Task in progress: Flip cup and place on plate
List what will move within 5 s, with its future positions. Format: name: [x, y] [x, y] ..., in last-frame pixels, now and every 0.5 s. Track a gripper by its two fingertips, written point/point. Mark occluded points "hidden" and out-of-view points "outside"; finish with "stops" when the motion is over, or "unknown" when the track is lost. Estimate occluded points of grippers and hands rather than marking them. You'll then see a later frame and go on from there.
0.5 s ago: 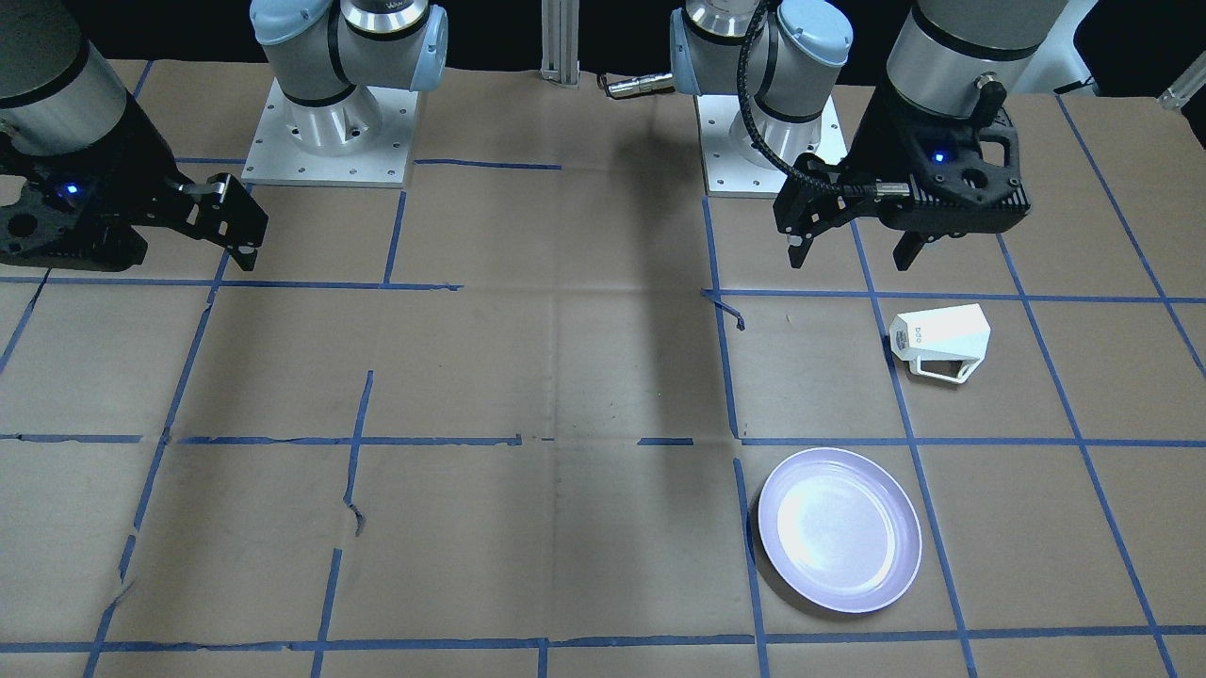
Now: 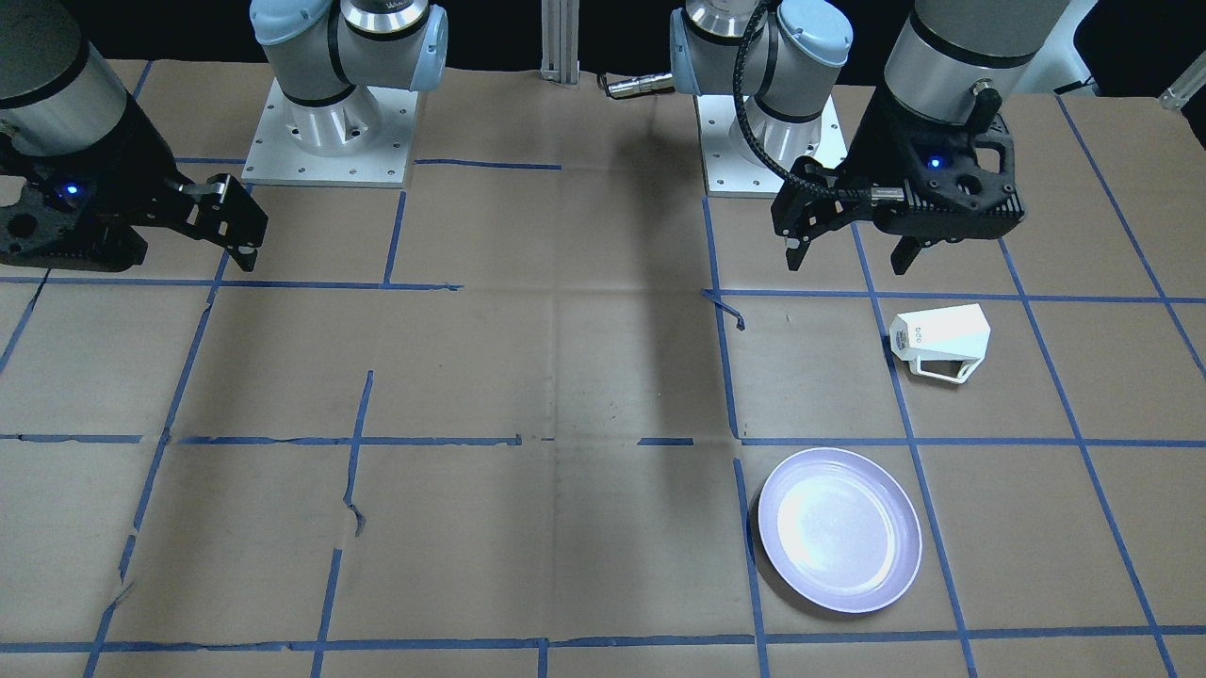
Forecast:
white faceted cup with handle: [940, 339] [940, 339] [940, 339] [940, 339] [940, 339] [940, 339] [940, 339] [943, 338] [951, 333] [962, 345] [976, 370]
robot's left gripper: [890, 269]/[794, 265] [944, 271]/[850, 269] [1095, 266]/[1012, 259] [1111, 266]/[1054, 255] [1071, 305]/[1037, 287] [1035, 319]/[1015, 294] [991, 324]/[983, 295] [967, 340]/[966, 318] [971, 326]/[971, 323] [995, 314]/[994, 313] [998, 340]/[996, 339]

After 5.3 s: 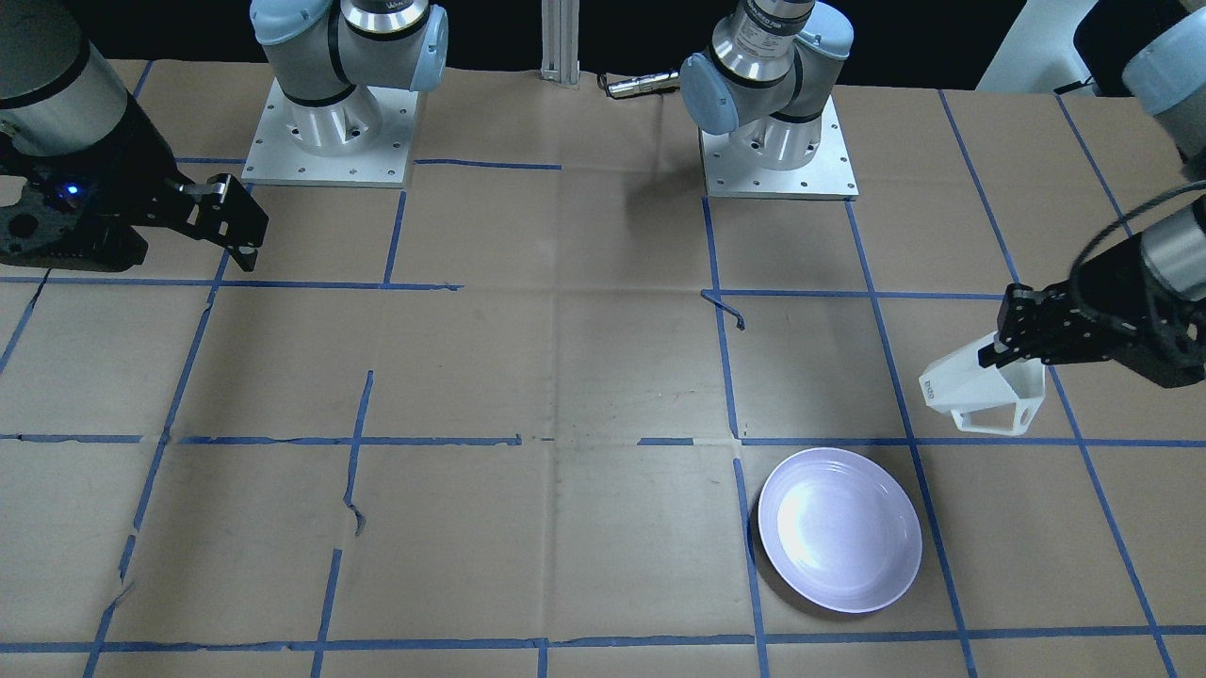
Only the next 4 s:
white faceted cup with handle: [984, 384] [936, 425] [887, 466] [845, 499] [838, 493] stops
robot's left gripper: [974, 375]/[972, 375] [889, 441]/[886, 440] [835, 462]/[833, 461] [825, 467]/[823, 466] [814, 472]/[811, 471] [846, 476]/[792, 449] [850, 381]/[768, 356] [849, 268]/[758, 253] [855, 246]/[762, 232]

